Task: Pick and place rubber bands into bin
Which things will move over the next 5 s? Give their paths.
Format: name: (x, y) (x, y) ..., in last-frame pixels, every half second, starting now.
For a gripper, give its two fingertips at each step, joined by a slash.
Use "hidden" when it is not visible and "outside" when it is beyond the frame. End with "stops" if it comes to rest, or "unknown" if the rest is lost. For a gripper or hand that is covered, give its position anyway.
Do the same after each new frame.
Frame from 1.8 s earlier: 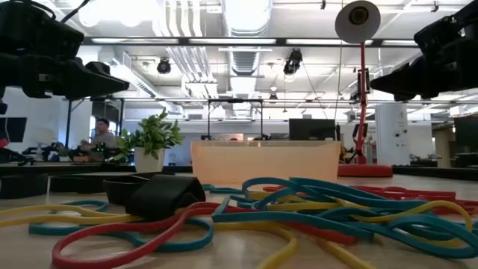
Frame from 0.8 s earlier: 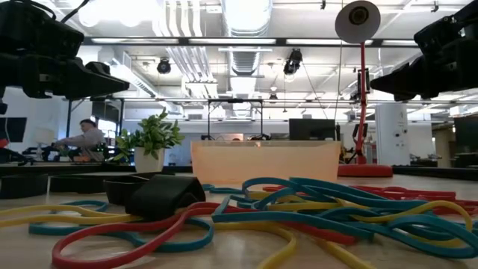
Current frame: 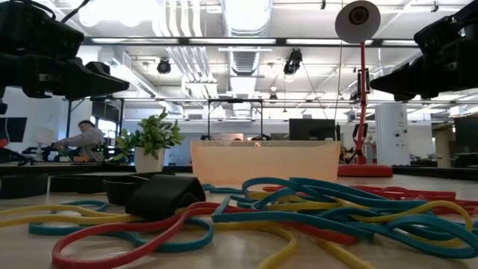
long black rubber band: (105, 183) (105, 183) (105, 183) (105, 183) (105, 183) (105, 183) (105, 183) (105, 183) (108, 179) (139, 146) (216, 92)
robot's left gripper: (127, 96)/(122, 97) (131, 80)/(126, 79) (135, 49)/(132, 45) (139, 60)/(136, 55) (139, 67)/(131, 60) (149, 123)/(141, 119) (145, 149)/(138, 151) (133, 181)/(126, 183) (127, 187)/(127, 187) (175, 109)/(175, 109) (226, 59)/(226, 59)
robot's right gripper: (371, 85)/(369, 86) (371, 41)/(369, 45) (372, 33)/(370, 37) outside (331, 31)/(328, 33) (360, 60)/(358, 61) (365, 69)/(363, 71) (365, 67)/(363, 69) (365, 67)/(363, 69) (368, 84)/(366, 86) (364, 86)/(362, 88)

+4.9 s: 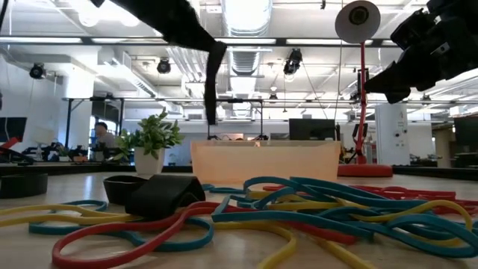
long black rubber band: (213, 82) (226, 132) (231, 150) (233, 160) (233, 169) (234, 176) stops
wide black rubber band: (23, 186) (23, 186) (23, 186) (23, 186) (23, 186) (23, 186) (24, 186) (25, 186) (26, 186) (30, 185) (123, 136)
robot's left gripper: (222, 53)/(222, 53) (230, 109)/(230, 109) (230, 118)/(230, 119) (199, 113)/(196, 113) (136, 101)/(122, 93) (76, 163)/(55, 160) (64, 177)/(39, 176) (65, 163)/(40, 159) (61, 176)/(36, 175) (48, 185)/(44, 185) (147, 135)/(147, 135)

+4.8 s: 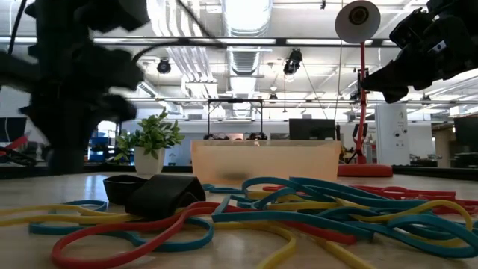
wide black rubber band: (66, 162) (209, 97) (222, 105) hidden hidden hidden hidden hidden hidden hidden hidden
robot's left gripper: (82, 164)/(82, 164) (213, 101)/(213, 101) (220, 106)/(220, 106) (228, 126)/(228, 126) (229, 121)/(229, 122) (187, 138)/(182, 137) (159, 136)/(148, 134) (156, 137)/(141, 135) (148, 182)/(132, 183) (145, 179)/(129, 180) (149, 162)/(133, 160)
robot's right gripper: (362, 85)/(360, 87) (362, 86)/(360, 88) (362, 86)/(360, 88) (362, 85)/(360, 87) (362, 87)/(360, 89) (364, 100)/(362, 102) stops

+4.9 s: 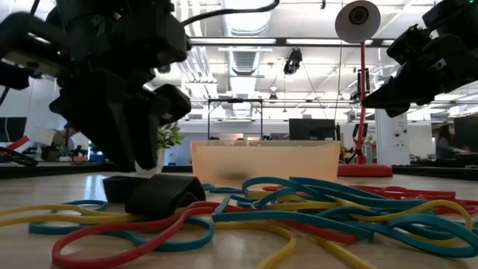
wide black rubber band: (125, 189) (125, 190) (124, 188) (145, 153) (217, 75) (230, 114) hidden hidden hidden hidden hidden
robot's left gripper: (148, 168)/(132, 167) (142, 174)/(126, 174) (142, 184)/(128, 185) (141, 177)/(141, 177) (219, 83)/(219, 83) (226, 115)/(226, 115) (229, 117)/(230, 119) (229, 102)/(227, 101) (207, 60)/(200, 54) (192, 82)/(186, 78) (182, 81)/(175, 76)
robot's right gripper: (363, 103)/(361, 105) (363, 102)/(361, 104) (362, 101)/(360, 103) (362, 101)/(360, 103) (362, 101)/(360, 103) (363, 104)/(361, 105) (362, 100)/(360, 102) (377, 86)/(373, 89) (348, 85)/(343, 88) (298, 146)/(291, 146) (276, 178)/(259, 175)

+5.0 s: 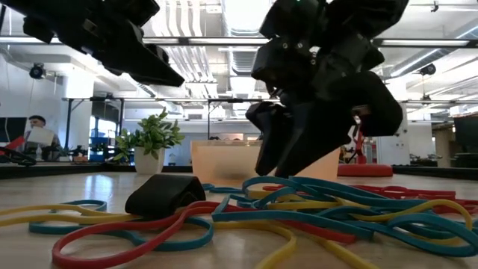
red rubber band: (288, 191) (286, 191) (286, 190) (285, 169) (275, 119) (273, 100) (285, 124) hidden hidden hidden hidden
robot's left gripper: (182, 81)/(175, 76) (180, 83)/(173, 78) (179, 87)/(172, 83) (179, 87)/(172, 84) (179, 88)/(172, 84) (178, 89)/(171, 85) (177, 90)/(170, 87) (179, 88)/(172, 85) (177, 93)/(170, 90) (180, 88)/(173, 85) (180, 88)/(173, 86)
robot's right gripper: (276, 178)/(259, 175) (283, 194)/(267, 190) (280, 200)/(275, 199) (276, 163)/(276, 163) (261, 82)/(261, 82) (267, 97)/(267, 97) (280, 117)/(280, 117) (282, 122)/(283, 122) (313, 115)/(304, 118) (342, 153)/(334, 154) (362, 168)/(352, 168)

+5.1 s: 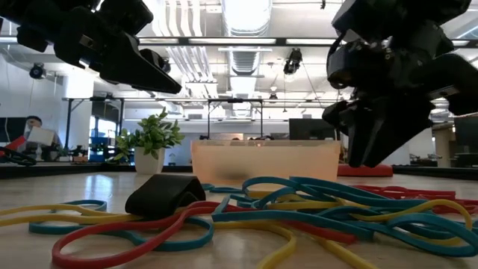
red rubber band: (373, 191) (372, 190) (370, 190) (364, 185) (357, 161) (331, 72) (358, 137) (364, 180) (369, 190) (371, 188) (374, 186)
red rubber band: (402, 194) (401, 193) (401, 193) (397, 189) (379, 174) (336, 85) (382, 153) (376, 184) (375, 192) stops
robot's right gripper: (367, 168)/(355, 168) (361, 169)/(352, 169) (357, 201)/(349, 199) (356, 180)/(356, 180) (344, 145)/(344, 145) (329, 54)/(329, 54) (353, 120)/(353, 120) (367, 159)/(358, 159) (377, 171)/(361, 171) (381, 200)/(369, 198) (375, 189)/(375, 189)

